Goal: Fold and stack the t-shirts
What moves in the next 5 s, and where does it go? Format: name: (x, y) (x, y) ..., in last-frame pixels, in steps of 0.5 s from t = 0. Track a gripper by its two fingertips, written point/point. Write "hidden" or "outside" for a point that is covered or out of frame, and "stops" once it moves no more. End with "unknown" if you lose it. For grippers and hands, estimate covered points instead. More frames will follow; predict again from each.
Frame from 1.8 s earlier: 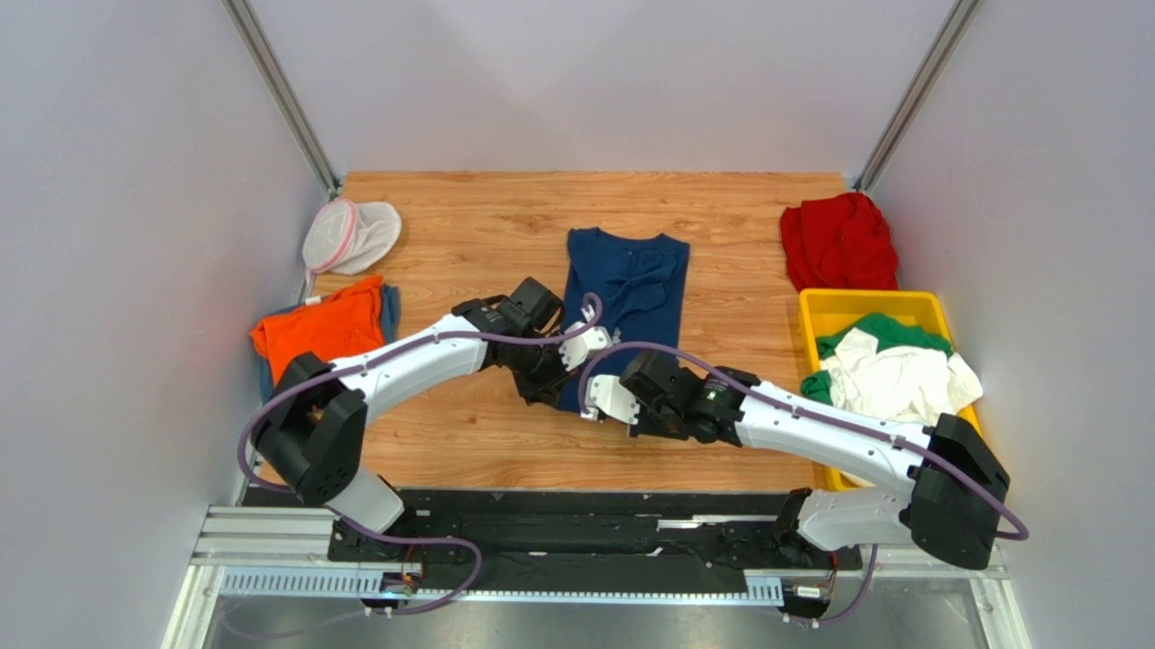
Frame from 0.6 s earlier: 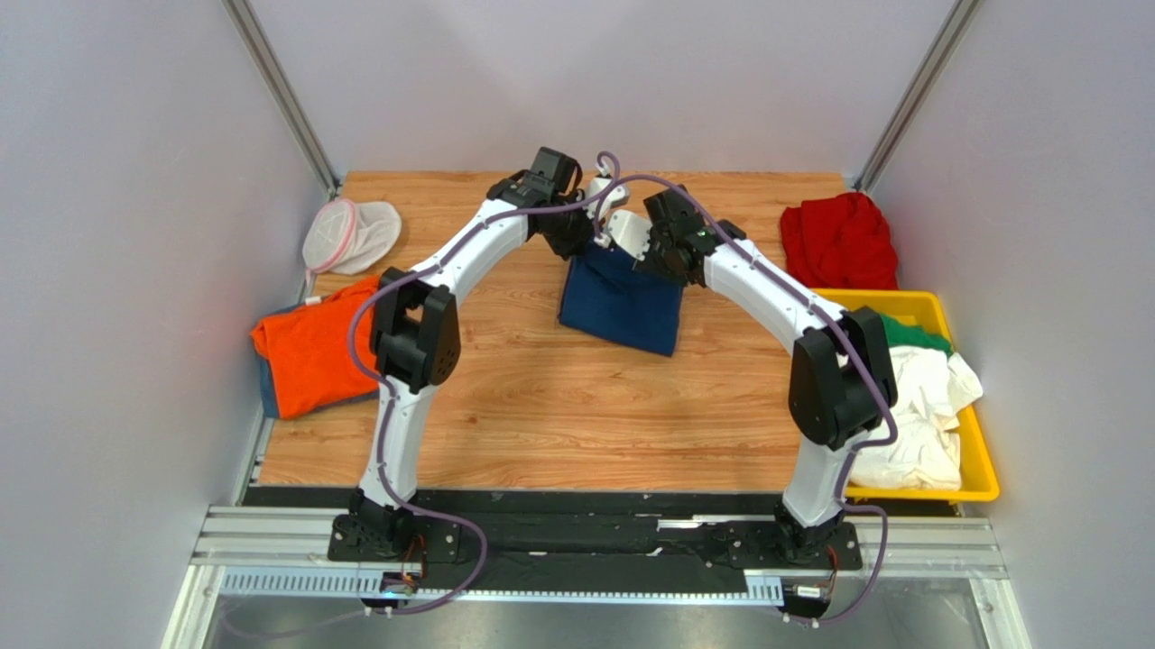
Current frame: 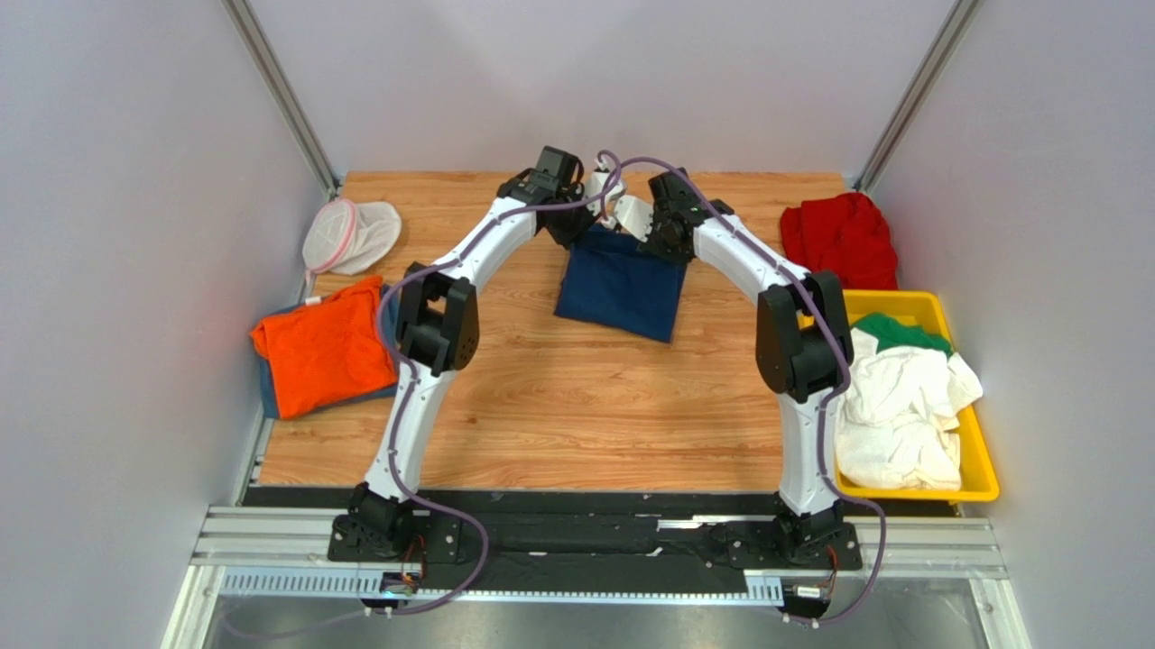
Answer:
navy blue t-shirt: (623, 283) (623, 283) (623, 283) (623, 283) (623, 283) (623, 283) (621, 285) (617, 288) (616, 292) (614, 296) (651, 286)
robot's left gripper: (581, 239)/(581, 239) (564, 212)/(584, 240) (542, 203)/(567, 231) (538, 216)/(567, 245) (557, 244)/(582, 273) (559, 247)/(583, 275) (561, 260)/(584, 289) (559, 268)/(581, 297) (559, 274)/(581, 302) (558, 276)/(580, 304) (557, 248)/(580, 278)
robot's right gripper: (682, 252)/(682, 252) (682, 262)/(690, 243) (687, 260)/(715, 224) (698, 279)/(740, 258) (678, 295)/(714, 294) (663, 278)/(691, 284) (653, 281)/(678, 291) (639, 286)/(661, 296) (632, 289)/(652, 298) (640, 304)/(640, 304) (674, 299)/(674, 299)

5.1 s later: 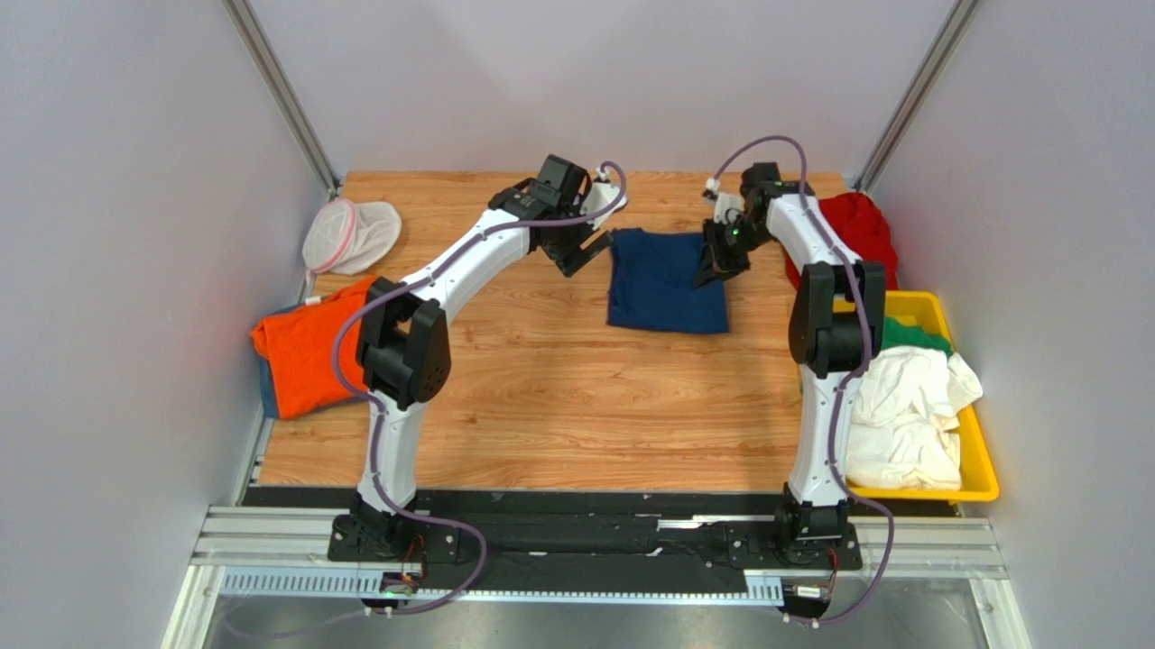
navy blue t-shirt: (666, 281) (784, 251) (760, 269) (728, 288) (672, 308) (610, 325) (601, 333) (597, 338) (602, 343) stops
robot's left gripper: (556, 236)/(579, 267) (549, 244)/(572, 275) (550, 246)/(573, 277) (566, 235)/(589, 265) (554, 252)/(577, 280) (486, 255)/(514, 275) (526, 292)/(547, 306) (535, 316)/(555, 323) (561, 333)/(580, 340) (583, 348)/(583, 349) (572, 348)/(572, 348)
robot's right gripper: (699, 286)/(699, 286) (799, 247)/(800, 247) (785, 278)/(786, 278) (752, 307)/(753, 307) (679, 325)/(680, 325) (612, 346)/(612, 346) (617, 360)/(623, 356) (620, 364)/(637, 350) (628, 355)/(647, 339) (629, 357)/(649, 342) (643, 354)/(663, 338)

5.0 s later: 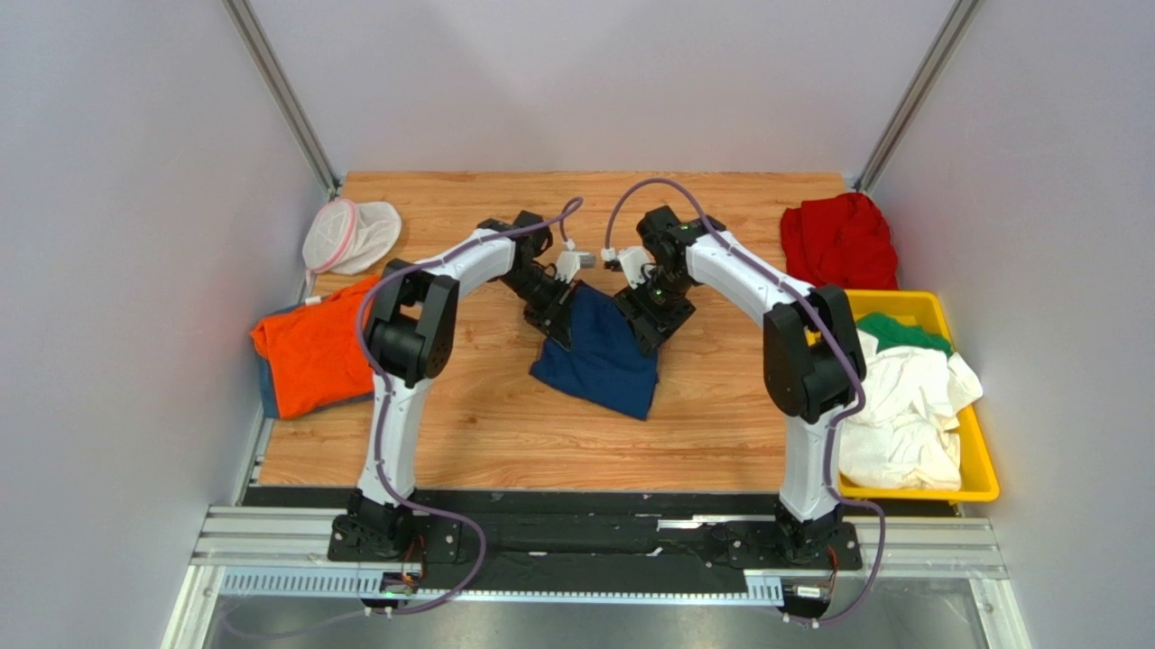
navy blue t-shirt: (601, 352) (565, 341) (495, 336) (404, 344) (351, 354) (327, 360) (312, 362) stops
robot's left gripper: (569, 347)/(569, 347) (529, 332)/(529, 332) (465, 321)/(465, 321) (371, 327)/(371, 327) (297, 348)/(297, 348) (269, 362)/(269, 362) (242, 367)/(242, 367) (238, 363)/(272, 368) (256, 321)/(307, 328) (317, 311)/(365, 319) (395, 273)/(440, 287)
robot's right gripper: (645, 353)/(665, 337) (656, 353)/(678, 337) (659, 354)/(680, 338) (662, 359)/(683, 343) (663, 364)/(684, 348) (663, 365)/(684, 349) (665, 372)/(686, 356) (665, 372)/(685, 357) (674, 347)/(708, 323) (700, 302)/(743, 281) (710, 291)/(756, 273)

